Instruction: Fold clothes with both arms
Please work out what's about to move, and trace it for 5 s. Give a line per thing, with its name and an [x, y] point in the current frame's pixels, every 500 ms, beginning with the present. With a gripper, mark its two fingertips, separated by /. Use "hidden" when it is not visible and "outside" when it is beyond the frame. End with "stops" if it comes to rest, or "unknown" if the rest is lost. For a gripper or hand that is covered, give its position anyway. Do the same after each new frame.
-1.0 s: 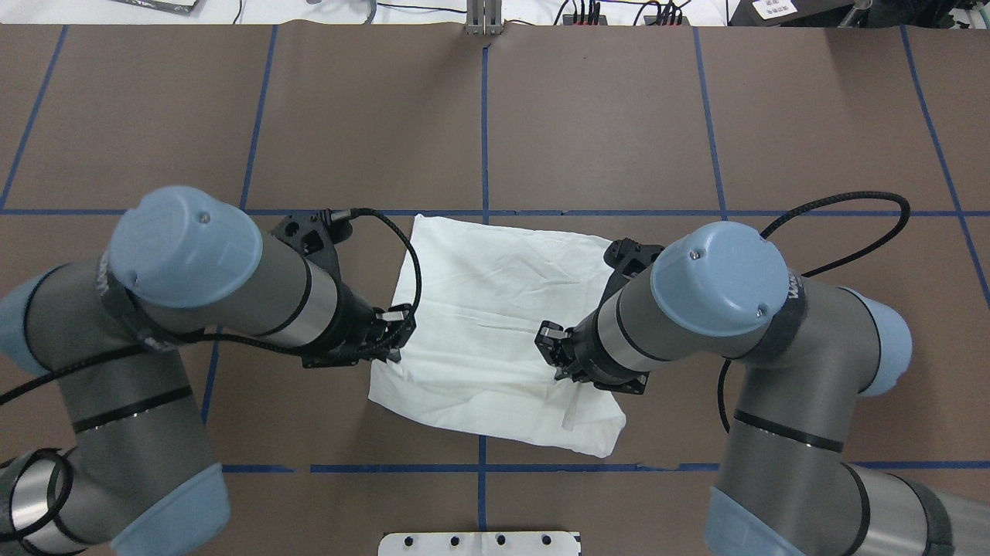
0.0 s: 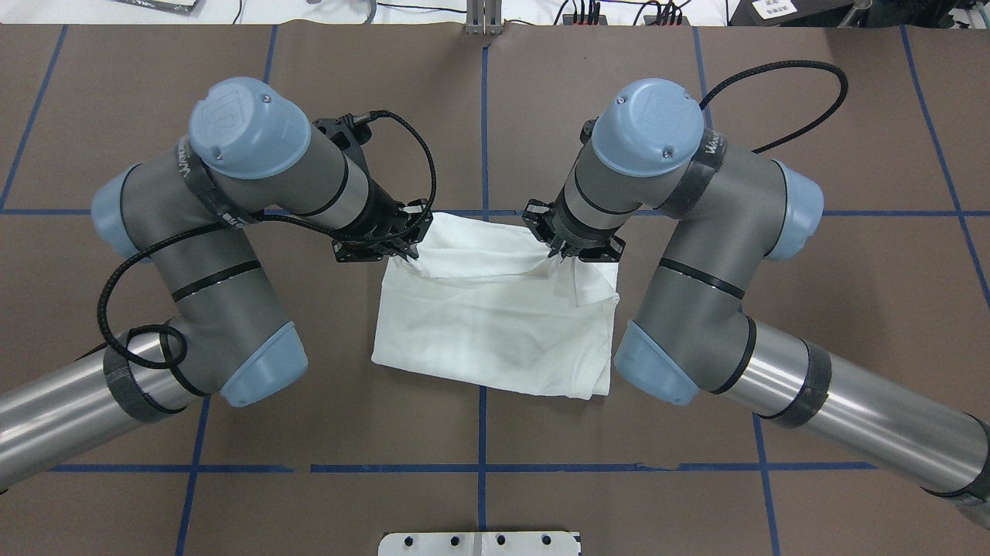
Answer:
robot's left gripper: [412, 253]/[414, 252] [425, 234]/[427, 233] [418, 224]/[419, 223] [412, 223]/[429, 215] [381, 217]/[433, 190] [324, 204]/[378, 181] [163, 149]/[223, 141] outside/[18, 117] outside outside outside
robot's right gripper: [554, 254]/[559, 256] [557, 238]/[562, 241] [556, 233]/[560, 235] [551, 222]/[576, 234] [535, 207]/[590, 230] [536, 207]/[594, 223] [656, 153]/[717, 157] [869, 135]/[930, 130] outside outside outside

